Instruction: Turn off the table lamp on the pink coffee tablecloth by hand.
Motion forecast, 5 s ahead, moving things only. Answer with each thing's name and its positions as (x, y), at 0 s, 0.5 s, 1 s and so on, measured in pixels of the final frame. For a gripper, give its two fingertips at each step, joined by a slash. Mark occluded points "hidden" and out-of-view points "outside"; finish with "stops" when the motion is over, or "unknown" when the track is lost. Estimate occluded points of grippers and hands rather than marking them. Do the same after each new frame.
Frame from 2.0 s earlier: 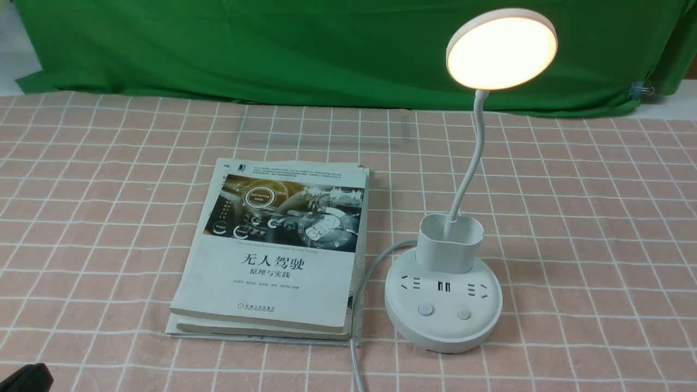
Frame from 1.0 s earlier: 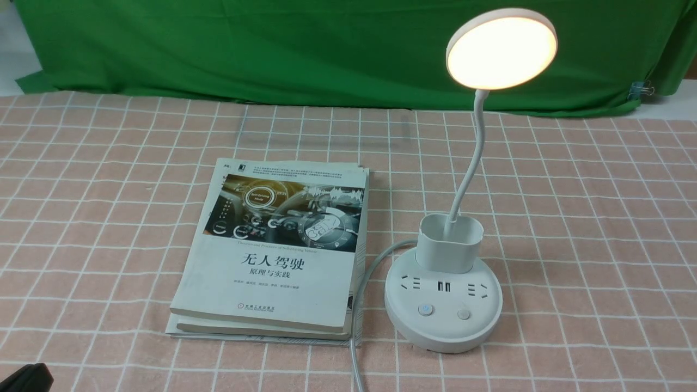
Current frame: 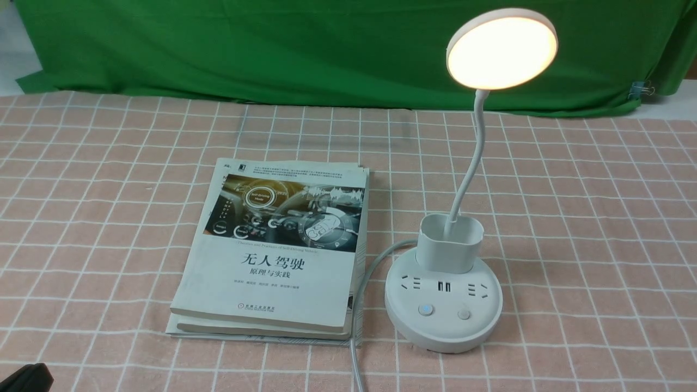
robot's right gripper: outside (656, 306)/(670, 310) (479, 324)/(483, 324) (456, 294)/(462, 295) (468, 302)/(472, 302) (462, 299)/(466, 300) (456, 306)/(460, 306) (455, 291)/(459, 291) (450, 298)/(454, 298) (454, 282)/(458, 282) (456, 305)/(460, 305)

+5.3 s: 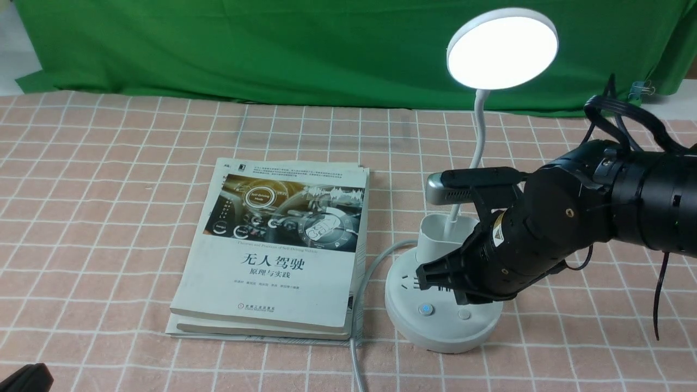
robot's right gripper: (454, 288)/(457, 288) (451, 298)/(455, 298) (454, 280)/(458, 280) (455, 305)/(458, 305) (455, 300)/(458, 300) (466, 287)/(470, 287) (572, 326)/(577, 325) (643, 278)/(647, 278) outside outside outside

